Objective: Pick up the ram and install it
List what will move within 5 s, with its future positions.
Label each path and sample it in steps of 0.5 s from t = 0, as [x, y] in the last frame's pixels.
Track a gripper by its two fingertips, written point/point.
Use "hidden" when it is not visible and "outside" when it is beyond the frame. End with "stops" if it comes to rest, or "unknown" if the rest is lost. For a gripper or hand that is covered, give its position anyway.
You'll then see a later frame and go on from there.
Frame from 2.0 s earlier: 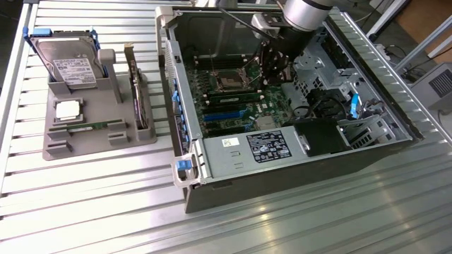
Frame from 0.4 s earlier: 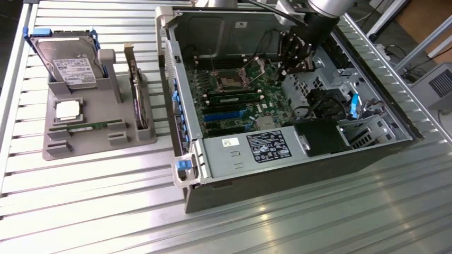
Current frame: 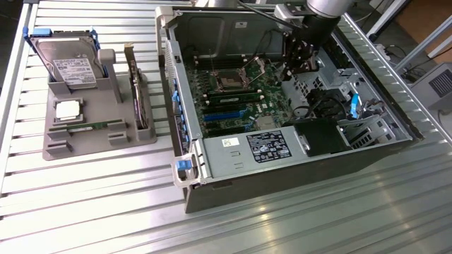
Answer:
black robot gripper: [280, 81]/[280, 79] [284, 81]/[284, 79] [282, 82]/[282, 80] [281, 81]/[281, 79] [280, 81]/[280, 78] [278, 80]/[278, 78] [275, 80]/[275, 78] [273, 80]/[273, 78] [271, 82]/[271, 79] [269, 83]/[269, 81] [266, 85]/[266, 83]

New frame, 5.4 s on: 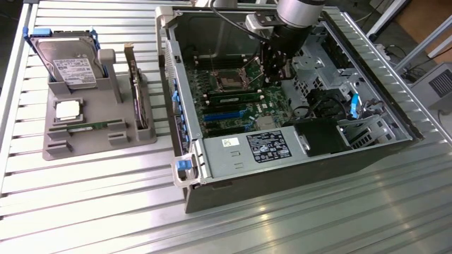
black robot gripper: [265, 87]/[265, 85] [263, 89]/[263, 87] [262, 91]/[262, 88] [260, 92]/[260, 90] [258, 91]/[258, 89] [256, 89]/[256, 87] [246, 89]/[246, 87] [236, 90]/[236, 88] [229, 93]/[229, 91] [222, 95]/[222, 93] [217, 97]/[217, 95]

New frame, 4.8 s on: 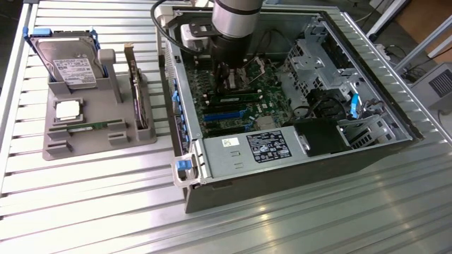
black robot gripper: [218, 97]/[218, 95] [217, 98]/[217, 95] [217, 98]/[217, 96] [217, 98]/[217, 96] [217, 96]/[217, 94] [216, 98]/[216, 96] [215, 101]/[215, 98] [215, 101]/[215, 99] [228, 97]/[228, 95] [245, 92]/[245, 90] [254, 90]/[254, 88]

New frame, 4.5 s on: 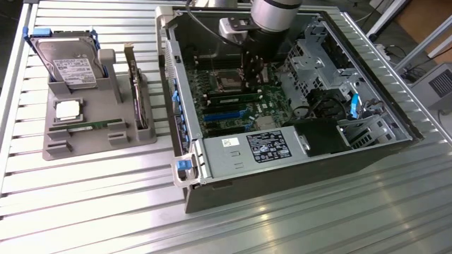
black robot gripper: [245, 92]/[245, 90] [254, 90]/[254, 88] [262, 89]/[262, 87] [269, 87]/[269, 85] [271, 85]/[271, 83] [274, 82]/[274, 80] stops

